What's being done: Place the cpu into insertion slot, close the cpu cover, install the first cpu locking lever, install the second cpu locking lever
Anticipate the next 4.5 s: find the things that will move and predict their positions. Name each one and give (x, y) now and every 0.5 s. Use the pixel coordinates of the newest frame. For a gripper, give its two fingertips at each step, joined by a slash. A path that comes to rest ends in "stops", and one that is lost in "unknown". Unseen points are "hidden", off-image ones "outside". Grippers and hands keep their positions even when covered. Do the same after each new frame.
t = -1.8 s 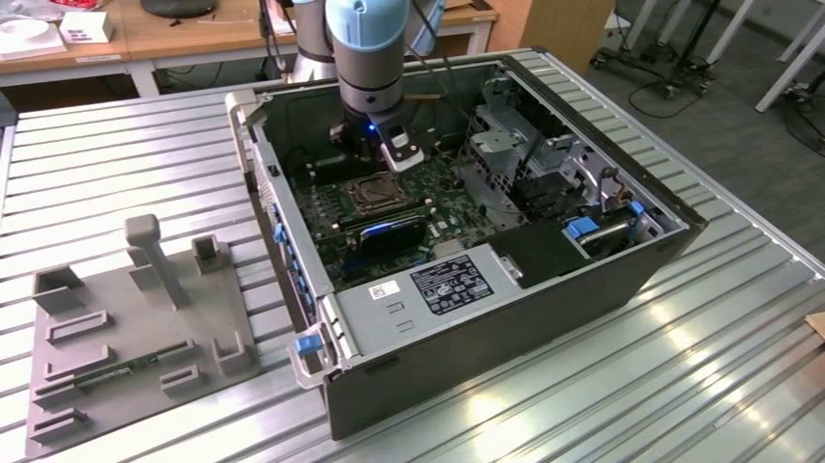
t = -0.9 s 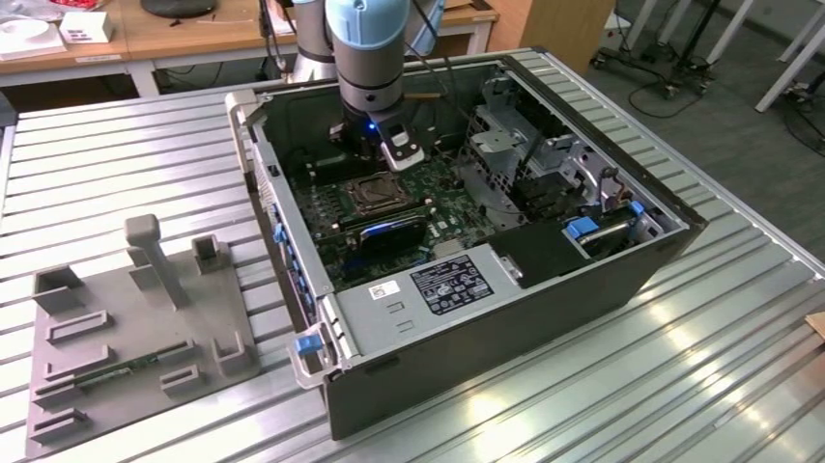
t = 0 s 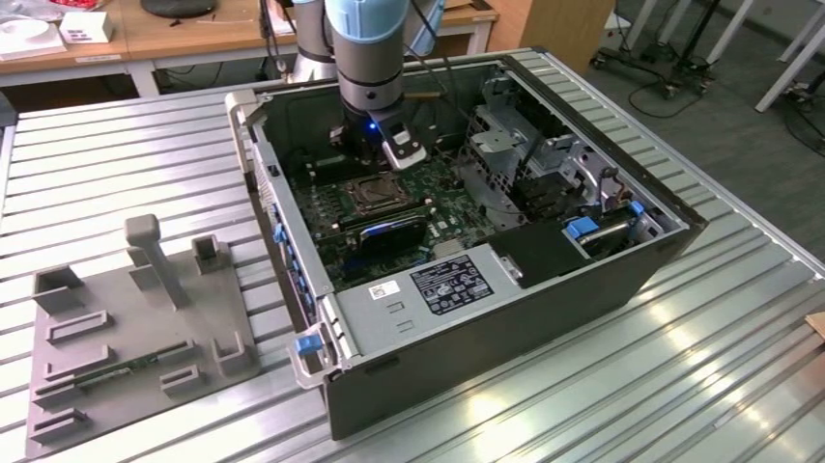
gripper: (377, 171)/(377, 171) (377, 175)/(377, 175) (379, 183)/(379, 183) (379, 187)/(379, 187) (379, 188)/(379, 188) (377, 188)/(377, 188) stops

